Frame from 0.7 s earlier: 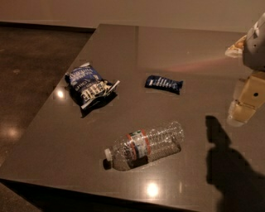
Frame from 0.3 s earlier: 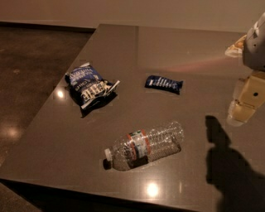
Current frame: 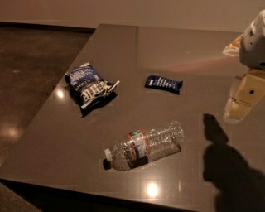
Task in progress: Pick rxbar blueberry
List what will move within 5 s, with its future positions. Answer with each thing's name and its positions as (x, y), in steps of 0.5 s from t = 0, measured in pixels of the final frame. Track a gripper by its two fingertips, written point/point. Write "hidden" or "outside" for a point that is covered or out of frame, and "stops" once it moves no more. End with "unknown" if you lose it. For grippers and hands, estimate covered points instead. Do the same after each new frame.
small dark blue snack bar: (164, 84) (164, 84) (164, 84) (164, 84) (164, 84) (164, 84) (164, 84) (164, 84) (164, 83) (164, 78) (165, 69)
robot gripper: (231, 121)/(224, 52) (208, 102)/(213, 49) (194, 87)/(207, 50) (187, 86)/(202, 53) (181, 89)/(195, 60) (176, 94)/(189, 68) (171, 96)/(182, 75) (171, 91)/(176, 81) (170, 89)/(174, 82) (172, 85)/(175, 78) (174, 76)/(177, 70)

